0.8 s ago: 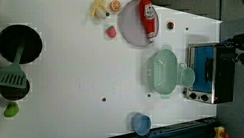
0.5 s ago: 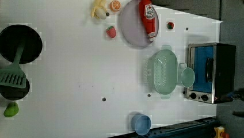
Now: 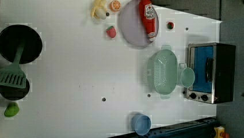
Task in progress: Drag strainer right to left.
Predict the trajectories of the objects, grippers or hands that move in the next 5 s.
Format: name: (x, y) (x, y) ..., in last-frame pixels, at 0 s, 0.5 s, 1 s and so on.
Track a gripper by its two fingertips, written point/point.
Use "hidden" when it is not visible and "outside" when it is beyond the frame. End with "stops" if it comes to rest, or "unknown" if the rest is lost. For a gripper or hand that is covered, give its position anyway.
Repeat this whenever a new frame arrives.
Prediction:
green oval strainer: (164, 72) (164, 72) (164, 72) (164, 72) (160, 72) (154, 71) (149, 71) (140, 71) (129, 71) (118, 71) (107, 70)
black robot gripper: outside (181, 81)/(188, 97) (168, 75)/(172, 91) (155, 68)/(156, 85) (152, 68)/(152, 85) (145, 67)/(145, 84) (138, 65)/(137, 84) (129, 66)/(128, 86) (116, 63)/(115, 83) (103, 62)/(103, 82) (91, 61)/(91, 81)

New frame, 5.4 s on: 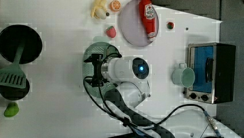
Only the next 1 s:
black robot gripper: (84, 61)/(85, 80) (92, 63)/(95, 83) (99, 64)/(105, 86)

